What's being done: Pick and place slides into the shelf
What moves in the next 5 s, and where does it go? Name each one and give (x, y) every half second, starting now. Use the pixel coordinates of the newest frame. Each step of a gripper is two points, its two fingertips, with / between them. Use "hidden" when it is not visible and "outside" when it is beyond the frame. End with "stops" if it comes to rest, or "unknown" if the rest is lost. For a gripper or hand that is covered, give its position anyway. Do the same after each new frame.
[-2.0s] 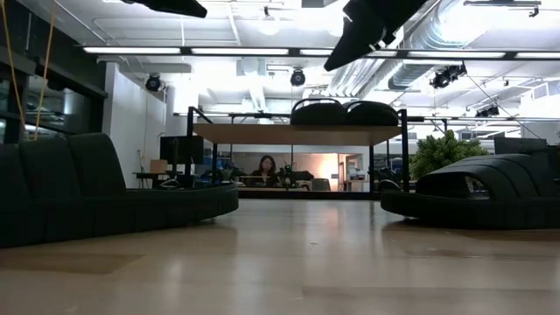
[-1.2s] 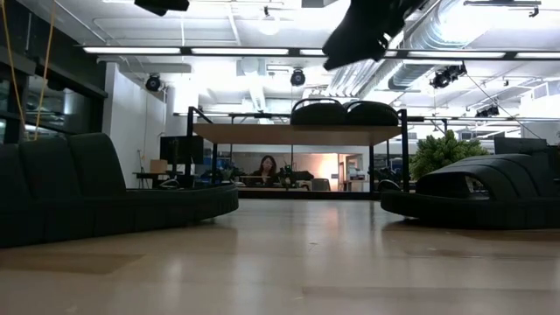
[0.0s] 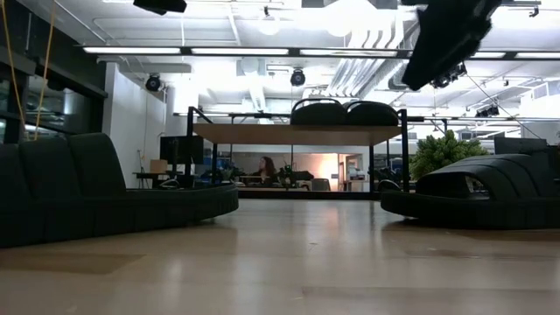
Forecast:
black slide sandal: (481, 192) (481, 192) (481, 192) (481, 192) (480, 193) (479, 193) (464, 181) (418, 142) (373, 98) (348, 75) (309, 57)
robot's left gripper: outside outside outside outside outside outside (192, 1)/outside outside outside outside outside
robot's right gripper: (403, 85)/(410, 90) (443, 59)/(450, 69) (490, 117)/(494, 139) (492, 132)/(495, 160) (480, 159)/(485, 185) (476, 169)/(478, 181) (463, 169)/(463, 169) (410, 118)/(410, 118) (379, 52)/(379, 52) (364, 22)/(364, 22) (326, 39)/(326, 39)

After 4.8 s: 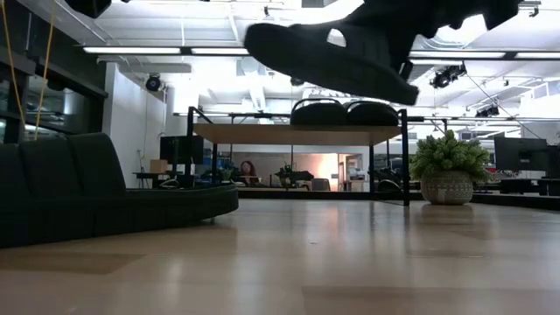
black slide sandal: (333, 61) (271, 51) (238, 41) (234, 36) (236, 32) (237, 35) (235, 36) (232, 37) (238, 52) (243, 69) (248, 82)
robot's left gripper: outside outside outside/(226, 9) outside/(228, 5) outside outside outside outside (235, 22)/(235, 23) (243, 43)/(242, 44) (249, 60)/(249, 61)
robot's right gripper: (343, 25)/(343, 25) (282, 13)/(282, 13) (245, 2)/(245, 2) outside outside outside/(238, 6) (270, 12)/(275, 28) (304, 25)/(311, 35) (318, 17)/(324, 24) (324, 7)/(330, 16) (324, 7)/(330, 16)

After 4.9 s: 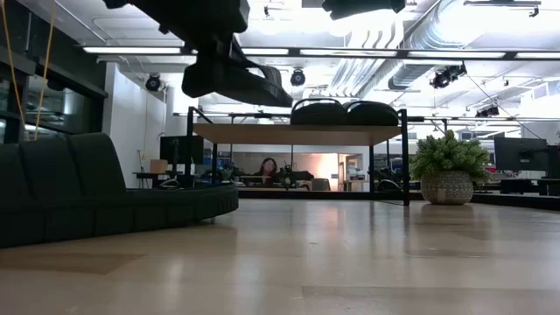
black slide sandal: (248, 81) (250, 87) (252, 92) (260, 94) (267, 97) (271, 98) (274, 100) (277, 101) (278, 104) stops
wooden shelf with black frame: (297, 153) (297, 153) (297, 153) (302, 153) (306, 152) (308, 152) (310, 152) stops
black slide sandal: (318, 112) (318, 112) (318, 112) (325, 112) (332, 111) (334, 111) (335, 111) stops
black slide sandal: (370, 114) (370, 114) (370, 114) (376, 114) (382, 114) (385, 114) (386, 114) stops
robot's left gripper: (247, 58)/(247, 59) (252, 59)/(252, 60) (253, 70)/(253, 70) (262, 89)/(262, 90) (277, 71)/(277, 72) (276, 74)/(276, 76) (281, 84)/(280, 85) (280, 85)/(280, 86) (282, 89)/(282, 90) (285, 89)/(285, 90) (286, 92)/(286, 95)

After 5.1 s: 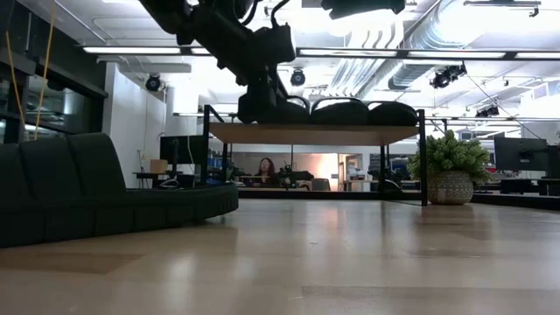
robot's left gripper: (286, 90)/(286, 97) (285, 75)/(286, 92) (289, 55)/(290, 72) (271, 50)/(271, 68) (231, 40)/(231, 55) (204, 8)/(201, 22) outside outside outside outside outside
robot's right gripper: (323, 6)/(329, 15) (324, 6)/(329, 16) (324, 6)/(329, 16) (324, 6)/(329, 16) (321, 15)/(327, 24) (318, 19)/(323, 30) (314, 27)/(317, 39) (311, 17)/(314, 32) (306, 12)/(308, 26) (304, 8)/(305, 23) outside/(309, 13)

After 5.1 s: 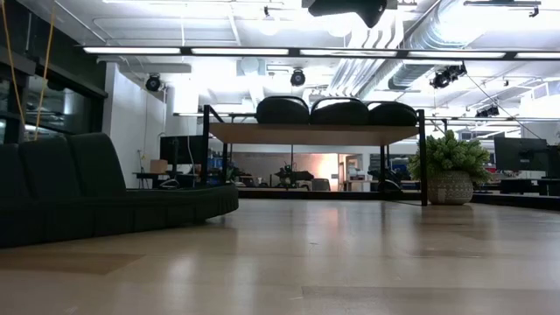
black slide sandal: (92, 192) (92, 192) (92, 192) (92, 192) (101, 195) (110, 197) (118, 197) (124, 194) (125, 195) (125, 165) (130, 118)
robot's left gripper: outside outside outside (3, 115)/outside (45, 127)/outside (84, 124)/(44, 154) (110, 151)/(78, 185) (122, 130)/(94, 160) (101, 148)/(99, 150) (101, 145)/(99, 146) (130, 52)/(128, 54)

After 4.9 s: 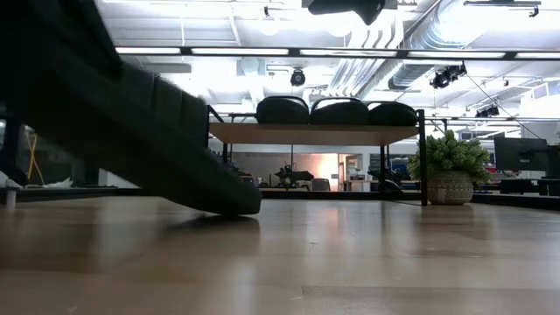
black slide sandal: (124, 124) (150, 92) (189, 91) (203, 58) (217, 25) (220, 4) (216, 7) (213, 38) (225, 53) (231, 71) (232, 84)
robot's left gripper: (122, 72)/(121, 73) (155, 42)/(154, 43) (191, 47)/(190, 48) (200, 10)/(200, 11) outside outside outside (207, 9)/(207, 9) (225, 32)/(225, 32) (232, 42)/(232, 42) (232, 65)/(232, 65)
robot's right gripper: outside/(311, 8) (306, 6)/(307, 19) (310, 27)/(312, 36) (326, 31)/(328, 39) stops

